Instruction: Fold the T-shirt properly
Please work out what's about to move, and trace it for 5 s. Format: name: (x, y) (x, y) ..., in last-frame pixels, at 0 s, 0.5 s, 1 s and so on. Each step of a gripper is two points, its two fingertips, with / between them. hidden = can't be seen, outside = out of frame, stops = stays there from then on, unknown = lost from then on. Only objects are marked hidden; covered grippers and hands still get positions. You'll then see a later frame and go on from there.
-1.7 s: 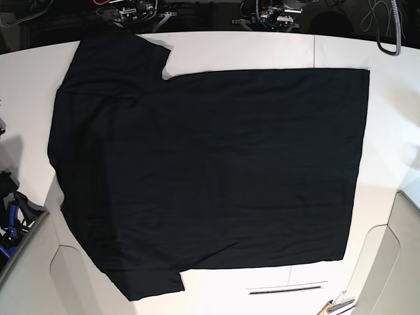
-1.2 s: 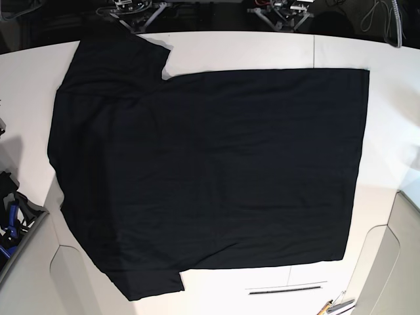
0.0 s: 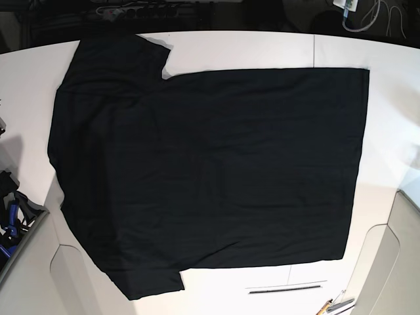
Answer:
black T-shirt: (200, 164) (200, 164) (200, 164) (200, 164) (201, 164) (201, 164) (201, 164) (202, 162) (205, 154) (209, 145) (211, 144)
robot's left gripper: outside (309, 23)/(308, 23) (306, 40)/(305, 40) (305, 46)/(303, 45) (326, 64)/(314, 58) (378, 89)/(364, 88) (369, 81)/(359, 84) (364, 80)/(357, 82) (362, 84)/(362, 84) (385, 66)/(384, 66) (405, 64)/(405, 64)
robot's right gripper: outside (58, 42)/(58, 42) (35, 91)/(35, 91) (50, 103)/(38, 95) (75, 105)/(74, 104) (74, 105)/(74, 105) (74, 105)/(74, 105) (74, 106)/(74, 105) (75, 105)/(74, 105) (65, 88)/(65, 87) (61, 87)/(60, 87)

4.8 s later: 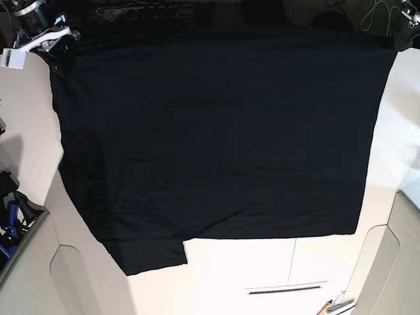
black T-shirt: (211, 140) (210, 151) (209, 161) (209, 165) (209, 165) (209, 166) (209, 168) (209, 168) (209, 168) (209, 166) (210, 154)
robot's left gripper: (399, 52)/(398, 52) (396, 108)/(396, 108) (398, 138)/(398, 138) (403, 135)/(390, 138) (402, 132)/(389, 135) (401, 132)/(389, 135) (401, 132)/(389, 135) (401, 135)/(389, 137) (352, 137)/(351, 137) (343, 112)/(343, 112) (351, 91)/(350, 91)
robot's right gripper: (65, 74)/(64, 74) (71, 130)/(70, 130) (76, 158)/(75, 157) (81, 168)/(65, 162) (92, 108)/(77, 103) (107, 102)/(106, 102) (127, 174)/(126, 174) (135, 198)/(120, 197) (81, 183)/(81, 183) (77, 120)/(77, 120) (81, 79)/(81, 79)

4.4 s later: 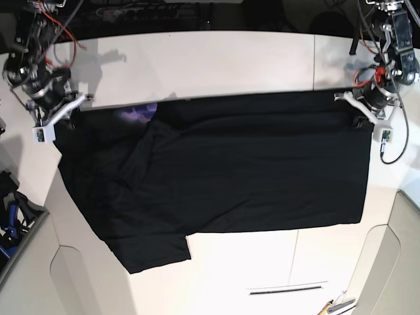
black T-shirt: (209, 168) (209, 156) (210, 145) (210, 136) (208, 131) stops
robot's left gripper: (343, 119)/(342, 119) (347, 92)/(347, 92) (350, 85)/(350, 85) (350, 85)/(350, 85) (350, 84)/(349, 84) (382, 101)/(375, 101) (389, 112)/(380, 112) (390, 111)/(379, 111) (389, 114)/(379, 113) (366, 166)/(350, 162) (373, 181)/(360, 184)
robot's right gripper: (80, 132)/(80, 132) (81, 89)/(81, 89) (78, 67)/(78, 67) (67, 110)/(67, 110) (68, 88)/(68, 88) (61, 135)/(61, 135) (45, 200)/(30, 198) (85, 196)/(69, 194) (96, 193)/(94, 193) stops

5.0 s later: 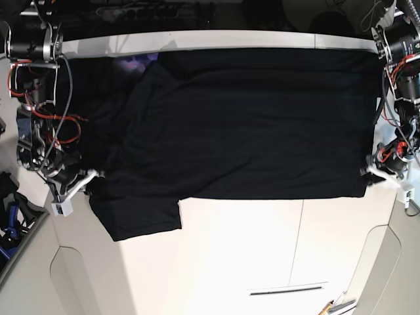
black T-shirt: (207, 129) (207, 129) (207, 129) (211, 116) (211, 103) (211, 100) (211, 100) (211, 100) (211, 100) (213, 98) (213, 97)
robot's left gripper: (373, 181)/(360, 184) (361, 185)/(349, 190) (359, 193)/(358, 193) (374, 171)/(374, 171) (383, 137)/(382, 137) (385, 134)/(379, 136) (385, 135)/(379, 137) (384, 135)/(379, 137) (380, 133)/(375, 135) stops
robot's right gripper: (97, 192)/(96, 192) (98, 193)/(97, 193) (89, 199)/(88, 198) (79, 175)/(78, 175) (64, 148)/(62, 148) (71, 144)/(56, 145) (85, 178)/(68, 179) (96, 162)/(91, 162) (107, 174)/(106, 175) (130, 111)/(130, 111) (149, 77)/(143, 80)

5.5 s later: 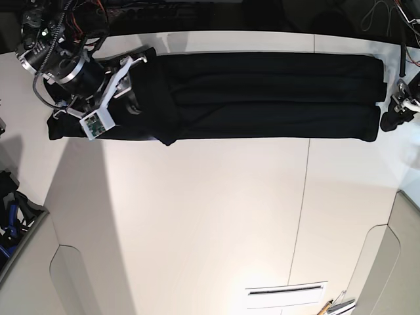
black T-shirt: (213, 96) (213, 96) (212, 96) (198, 96) (172, 96) (168, 94) (168, 94) (168, 94) (169, 94) (185, 99) (219, 100)
robot's left gripper: (390, 127)/(382, 130) (377, 105)/(369, 110) (369, 110)/(368, 111) (319, 112)/(318, 112) (224, 118)/(223, 117) (214, 124)/(203, 115) (218, 124)/(207, 115) (217, 124)/(206, 115) (241, 136)/(229, 129) (315, 119)/(310, 118) (306, 99)/(304, 99)
robot's right gripper: (138, 114)/(121, 124) (94, 125)/(78, 128) (92, 123)/(75, 127) (59, 121)/(43, 121) (49, 103)/(35, 101) (56, 102)/(41, 102) (61, 111)/(46, 110) (67, 105)/(47, 101) (78, 107)/(63, 105) (86, 136)/(85, 136) (206, 121)/(206, 122)

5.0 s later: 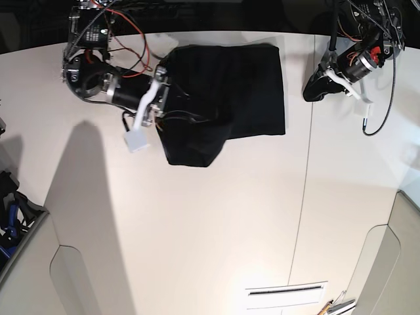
black T-shirt: (219, 100) (230, 99) (232, 98) (232, 98) (232, 98) (233, 98) (233, 98) (233, 98) (197, 110) (136, 129) (75, 148)
robot's left gripper: (306, 99)/(304, 99) (306, 100)/(304, 100) (306, 103)/(304, 103) (329, 136)/(327, 136) (250, 110)/(249, 109) (270, 116)/(268, 115) (308, 151)/(305, 150) (347, 151)/(345, 151) stops
robot's right gripper: (206, 121)/(206, 122) (274, 103)/(273, 104) (292, 103)/(279, 116) (254, 145)/(254, 145) (227, 125)/(226, 125) (206, 116)/(206, 116) (217, 138)/(217, 139) (247, 95)/(247, 95) (231, 113)/(231, 113) (132, 160)/(132, 160) (85, 158)/(85, 158)

